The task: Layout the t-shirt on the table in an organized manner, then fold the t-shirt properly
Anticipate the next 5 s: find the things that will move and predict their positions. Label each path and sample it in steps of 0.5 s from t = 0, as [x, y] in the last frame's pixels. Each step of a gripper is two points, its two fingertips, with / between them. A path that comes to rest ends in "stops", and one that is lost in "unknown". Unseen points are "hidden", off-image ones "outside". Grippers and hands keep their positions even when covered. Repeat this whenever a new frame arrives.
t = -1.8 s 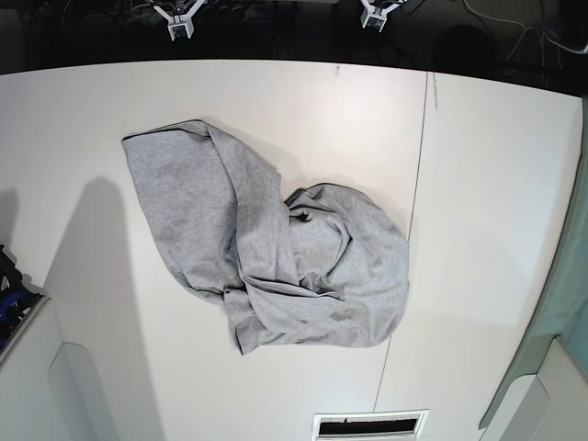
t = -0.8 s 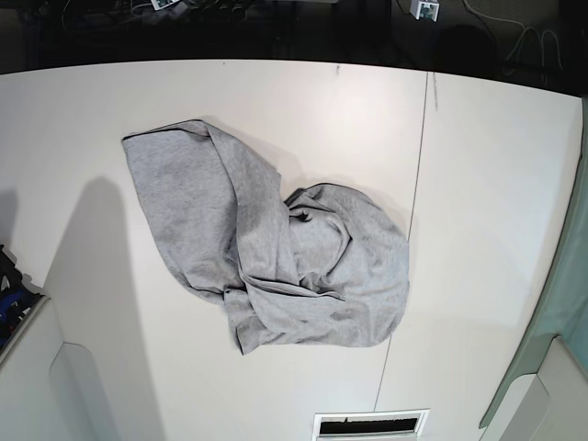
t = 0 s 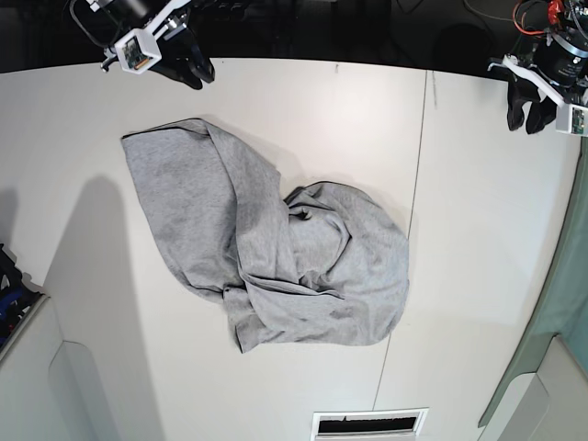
grey t-shirt: [270, 246] [270, 246] [270, 247] [271, 248] [274, 252] [280, 263] [272, 262] [248, 253] [240, 248] stops
robot's left gripper: [521, 133]/[501, 130] [476, 226]/[455, 222] [423, 254]/[404, 253] [392, 250]/[375, 249] [384, 271]/[382, 271] [448, 305]/[447, 305] [448, 306]/[446, 305] [450, 345]/[450, 344] [401, 264]/[382, 258] [396, 225]/[376, 220] [384, 216]/[370, 215]
robot's right gripper: [219, 76]/[210, 82] [240, 222]/[213, 228] [281, 264]/[250, 268] [291, 258]/[260, 263] [280, 271]/[279, 271] [188, 324]/[187, 324] [69, 301]/[68, 300] [24, 301]/[23, 301] [34, 227]/[7, 213] [65, 168]/[39, 160] [89, 186]/[75, 180]

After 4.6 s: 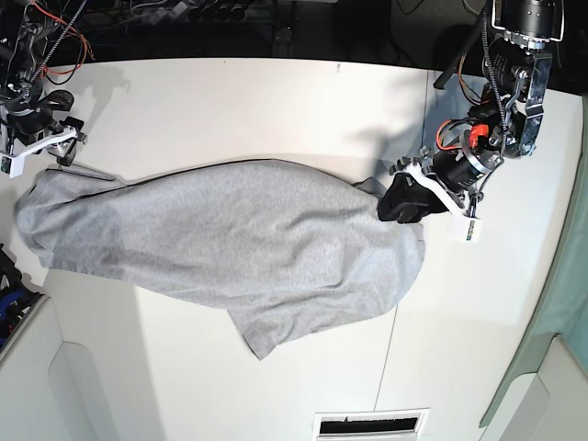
grey t-shirt: [239, 247] [239, 247] [268, 257] [266, 233] [273, 224] [280, 214] [280, 214] [285, 214] [298, 212] [311, 211] [296, 253]
robot's left gripper: [394, 222]/[374, 218] [379, 220]/[377, 220] [427, 305]/[425, 304] [455, 301]/[454, 300] [455, 251]/[433, 242] [479, 206]/[459, 202] [444, 182]/[425, 183] [486, 238]/[485, 238] [536, 298]/[535, 297] [512, 257]/[510, 257] [549, 274]/[548, 273]
robot's right gripper: [71, 167]/[46, 158] [92, 184]/[91, 184] [68, 237]/[67, 236] [22, 244]/[21, 244] [59, 184]/[40, 175] [91, 245]/[64, 242] [161, 251]/[135, 252] [127, 273]/[126, 273] [68, 288]/[67, 288] [146, 226]/[119, 226] [81, 306]/[78, 306]

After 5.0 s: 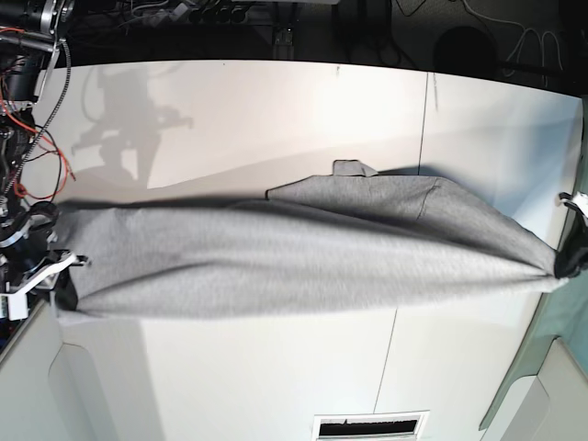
grey t-shirt: [296, 253] [285, 296] [300, 224] [295, 217] [290, 210] [277, 207] [252, 210] [261, 203] [318, 182] [347, 171] [347, 171]
robot's left gripper: [549, 274]/[548, 273] outside [562, 279]/[561, 279] [504, 250]/[492, 244] [422, 173]/[410, 161] [349, 121]/[336, 110] [356, 110]/[342, 104] [382, 104]/[369, 97] [509, 140]/[494, 135] [514, 150]/[499, 146] [512, 152]/[498, 148]
robot's right gripper: [81, 306]/[78, 306] outside [43, 316]/[40, 316] [98, 280]/[76, 277] [111, 307]/[89, 304] [219, 275]/[193, 281] [192, 266]/[167, 273] [138, 284]/[113, 284] [84, 302]/[61, 294] [137, 228]/[116, 227] [117, 190]/[96, 193]

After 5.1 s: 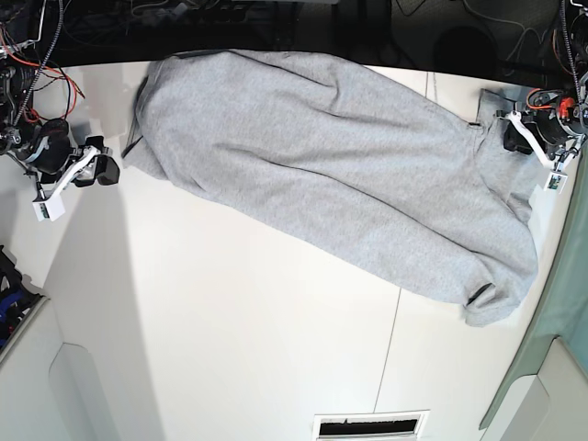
grey t-shirt: [347, 171] [346, 171] [338, 176] [319, 188] [300, 200] [296, 202] [296, 202] [295, 202] [298, 197] [307, 179] [303, 180]
robot's left gripper: [511, 152]/[496, 149] [510, 152]/[495, 149] [506, 150]/[503, 149] [506, 145]/[504, 145] [491, 150]/[473, 145] [483, 145]/[464, 142] [489, 139]/[471, 139] [434, 123]/[425, 121] [474, 132]/[473, 132] [521, 155]/[520, 154] [500, 159]/[492, 155]
robot's right gripper: [121, 184]/[100, 187] [162, 163]/[150, 167] [128, 227]/[127, 228] [109, 308]/[108, 308] [112, 293]/[111, 293] [112, 292]/[111, 292] [113, 291]/[112, 292] [114, 292]/[113, 292] [107, 293]/[105, 293] [63, 312]/[62, 313] [75, 236]/[57, 237]

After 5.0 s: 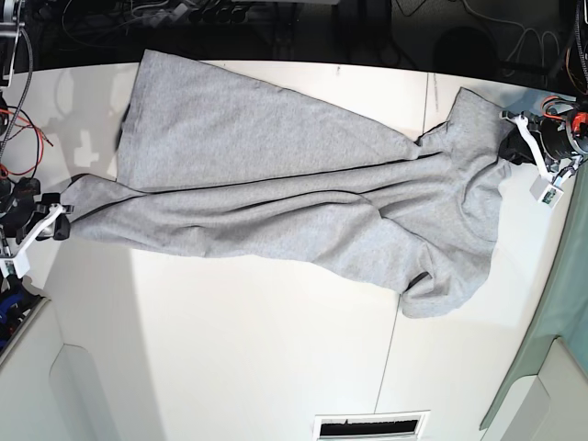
grey t-shirt: [303, 180] [303, 180] [303, 180] [305, 185] [285, 191] [303, 173] [314, 172] [317, 178] [320, 183] stops
robot's left gripper: [500, 158]/[493, 154] [498, 157]/[490, 153] [498, 152]/[487, 146] [493, 141]/[492, 140] [494, 130]/[493, 129] [502, 149]/[501, 148] [518, 180]/[517, 180] [455, 250]/[453, 250] [450, 326]/[438, 324] [441, 290]/[431, 286] [358, 151]/[354, 149]
robot's right gripper: [72, 242]/[56, 242] [148, 317]/[128, 317] [350, 274]/[330, 284] [339, 273]/[339, 273] [271, 355]/[271, 355] [214, 342]/[184, 347] [168, 253]/[168, 253] [181, 195]/[181, 195] [218, 239]/[218, 239] [322, 339]/[321, 339] [353, 249]/[353, 249]

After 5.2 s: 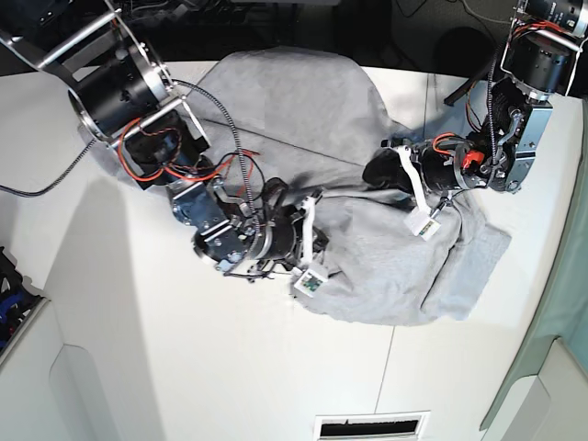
grey t-shirt: [322, 187] [342, 198] [362, 209] [362, 209] [362, 209] [365, 219] [362, 233] [335, 231] [303, 216] [293, 206] [294, 204]
robot's left gripper: [374, 167]/[371, 165] [445, 243]/[441, 241] [404, 252]/[400, 250] [420, 233]/[417, 230] [416, 175]/[412, 172] [427, 186]/[425, 185] [464, 220]/[463, 220] [391, 240]/[390, 239] [346, 252]/[345, 250] [332, 281]/[331, 279] [428, 282]/[427, 281]
robot's right gripper: [325, 244]/[325, 244] [249, 258]/[249, 258] [208, 243]/[208, 243] [203, 310]/[197, 311] [255, 285]/[236, 289] [223, 321]/[222, 322] [142, 319]/[141, 319] [114, 242]/[113, 242] [84, 200]/[83, 200] [55, 188]/[54, 188] [50, 257]/[28, 257]

